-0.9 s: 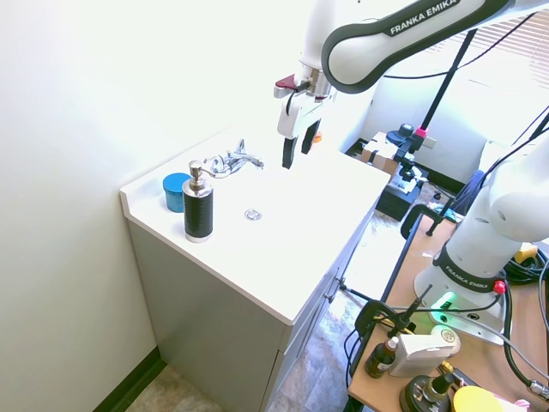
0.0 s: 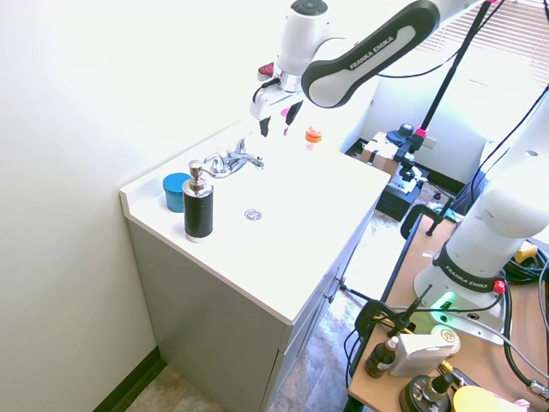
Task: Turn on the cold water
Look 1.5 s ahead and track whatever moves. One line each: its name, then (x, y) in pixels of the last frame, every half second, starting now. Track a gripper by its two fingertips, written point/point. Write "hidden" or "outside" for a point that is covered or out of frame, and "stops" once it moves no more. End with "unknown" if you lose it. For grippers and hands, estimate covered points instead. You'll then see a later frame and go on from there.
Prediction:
robot gripper: (265, 136)/(288, 124) (251, 128)/(275, 117) (249, 135)/(272, 123) (253, 140)/(275, 129)

